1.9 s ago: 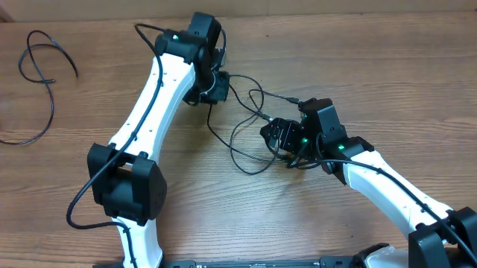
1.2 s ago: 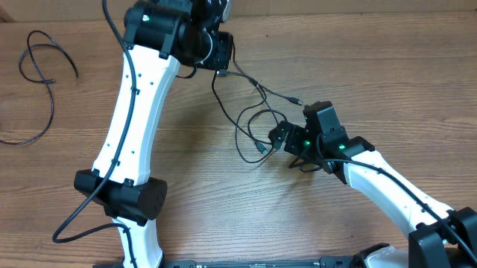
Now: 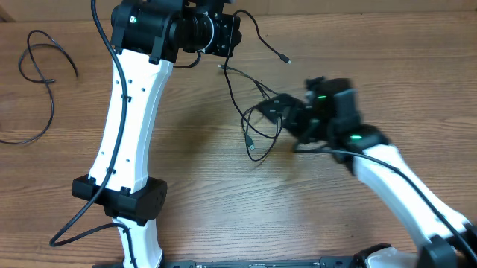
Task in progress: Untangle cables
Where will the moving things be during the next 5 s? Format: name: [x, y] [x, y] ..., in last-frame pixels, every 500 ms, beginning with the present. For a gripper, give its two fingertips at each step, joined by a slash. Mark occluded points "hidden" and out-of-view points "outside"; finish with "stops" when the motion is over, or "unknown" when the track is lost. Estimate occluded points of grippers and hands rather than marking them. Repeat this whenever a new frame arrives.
black cable with silver plug: [247, 89] [246, 86] [186, 69] [189, 85] [191, 102] [208, 121] [238, 141] [254, 157] [258, 162] [253, 165] [270, 170]
thin black USB cable: [259, 113] [265, 119] [343, 132] [342, 138] [342, 144] stops
robot's left gripper: [239, 39]/[239, 39] [236, 39]/[236, 39] outside outside outside [187, 34]/[187, 34] [224, 68]/[224, 68] [236, 87]/[236, 87] [236, 93]/[236, 93] [223, 100]/[223, 100] [232, 118]/[239, 119]
robot's right gripper: [256, 107]/[277, 122] [259, 121]/[259, 121] [360, 149]/[360, 149] [397, 165]/[400, 168] [396, 162]/[404, 173] [384, 153]/[405, 182] [384, 153]/[405, 182] [384, 153]/[404, 182] [384, 153]/[404, 182] [384, 153]/[404, 182] [388, 145]/[409, 174]

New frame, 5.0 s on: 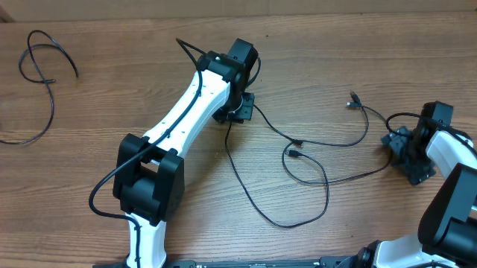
black cable with silver plug: [270, 170] [268, 169] [268, 168] [267, 166] [267, 166] [265, 168] [259, 168] [259, 168] [259, 167] [260, 166] [252, 158]
robot's left gripper: [232, 118]/[239, 119] [219, 115]/[254, 118] [224, 107]/[258, 109] [225, 105]/[260, 105] [218, 103]/[252, 104] [212, 102]/[247, 104] [212, 102]/[247, 105] [207, 122]/[241, 125] [232, 127]/[233, 127] [232, 127]/[233, 127] [221, 109]/[252, 119]
robot's right gripper: [388, 145]/[409, 174] [372, 130]/[389, 158] [351, 120]/[376, 137] [299, 151]/[324, 152] [302, 165]/[313, 165] [299, 166]/[314, 166] [303, 169]/[303, 169] [288, 149]/[288, 149] [290, 167]/[306, 170] [301, 168]/[312, 166] [298, 167]/[298, 167]

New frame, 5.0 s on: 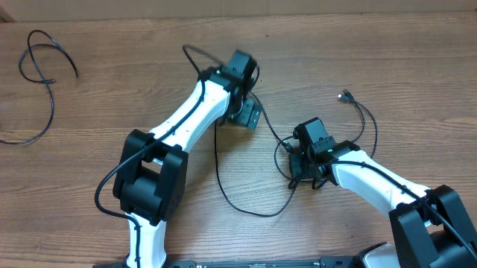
black cable with silver plug: [252, 158] [251, 156] [251, 156] [250, 154] [252, 137] [249, 128] [226, 112] [235, 121] [268, 134] [271, 135] [274, 136]
robot's left gripper: [221, 109]/[252, 119] [217, 78]/[245, 98] [227, 103]/[242, 113] [228, 113]/[228, 113] [224, 101]/[224, 101] [232, 108]/[232, 108] [183, 87]/[183, 87] [210, 100]/[210, 100] [239, 112]/[245, 117] [235, 116]/[251, 129] [240, 124]/[250, 133]
robot's right gripper: [298, 167]/[298, 167] [294, 169]/[294, 169] [294, 168]/[294, 168] [285, 164]/[285, 164] [263, 113]/[263, 113] [254, 91]/[255, 91] [205, 116]/[206, 117] [266, 90]/[293, 103] [314, 116]/[345, 132] stops

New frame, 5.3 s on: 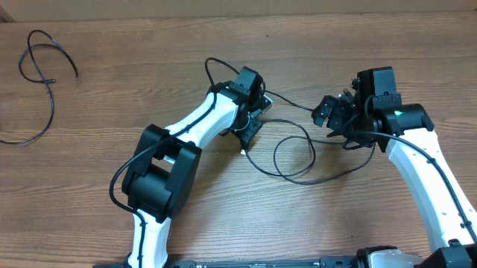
black cable with silver plug: [276, 136] [238, 134] [190, 120] [142, 106] [121, 101] [114, 101] stops
thin black USB cable: [335, 145] [335, 145] [335, 145] [335, 145] [335, 145] [335, 145] [335, 145] [335, 145] [335, 145] [315, 148] [289, 151]
robot's left gripper: [242, 129]/[249, 135] [196, 125]/[196, 125] [97, 79]/[97, 79] [110, 95]/[110, 95] [89, 120]/[121, 105] [147, 92]/[169, 72] [199, 101]/[232, 98] [236, 124]/[270, 129] [266, 155]/[302, 154] [294, 186]/[323, 168] [287, 193]/[294, 187]
robot's right gripper: [315, 115]/[347, 129] [315, 116]/[347, 130] [315, 116]/[347, 130] [315, 116]/[348, 130] [315, 116]/[348, 130] [315, 116]/[348, 130] [315, 116]/[348, 130] [326, 109]/[358, 126] [409, 118]/[433, 152] stops

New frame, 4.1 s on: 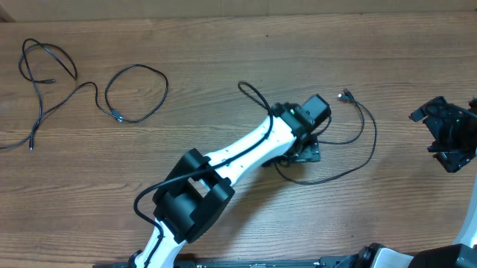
thin black USB cable: [335, 145] [310, 148] [284, 152] [259, 155] [244, 157] [242, 158] [227, 154] [215, 153] [206, 153] [190, 157] [161, 160]
robot's left gripper: [273, 161]/[308, 157] [290, 194]/[318, 174] [283, 191]/[284, 190] [189, 167]/[189, 167] [203, 120]/[239, 111] [264, 134]/[294, 149] [285, 158]/[285, 158] [244, 141]/[244, 141] [175, 111]/[175, 111] [91, 140]/[91, 140] [26, 176]/[27, 174]

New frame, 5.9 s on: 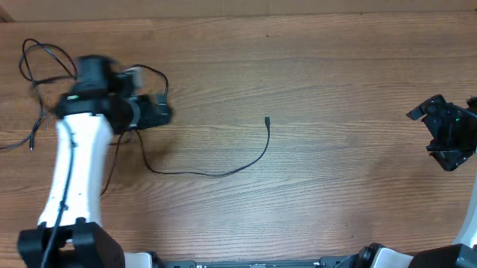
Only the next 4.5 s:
thin black USB cable: [164, 162] [164, 162] [164, 162] [164, 162] [165, 162] [164, 163] [125, 164] [109, 166] [104, 168] [99, 165]
robot's left gripper: [139, 120]/[173, 112] [186, 141]/[218, 152] [209, 154]/[228, 173] [218, 161]/[231, 178] [226, 162]/[233, 172] [234, 170]/[234, 170] [186, 134]/[187, 135] [82, 133]/[98, 127] [92, 140]/[124, 120] [84, 150]/[130, 142]

